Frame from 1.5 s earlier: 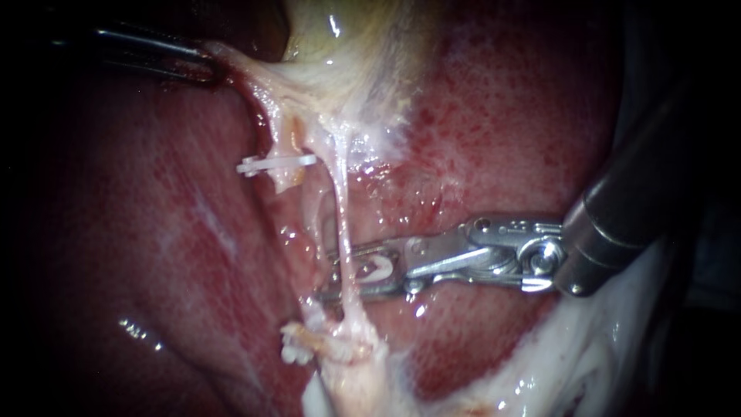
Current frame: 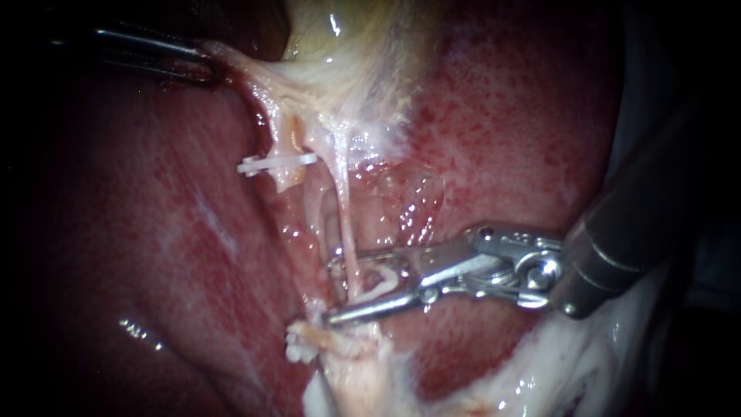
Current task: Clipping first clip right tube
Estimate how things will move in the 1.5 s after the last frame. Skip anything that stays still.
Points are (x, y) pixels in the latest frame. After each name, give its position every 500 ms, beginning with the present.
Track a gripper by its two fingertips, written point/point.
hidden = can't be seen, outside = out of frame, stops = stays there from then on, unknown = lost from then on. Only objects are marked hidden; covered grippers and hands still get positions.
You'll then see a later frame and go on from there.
white surgical clip: (360, 286) (350, 308) (344, 316) (336, 308)
right gripper: (330, 264)/(324, 319) (311, 287)/(315, 344) (299, 301)/(306, 347) (290, 305)/(293, 329)

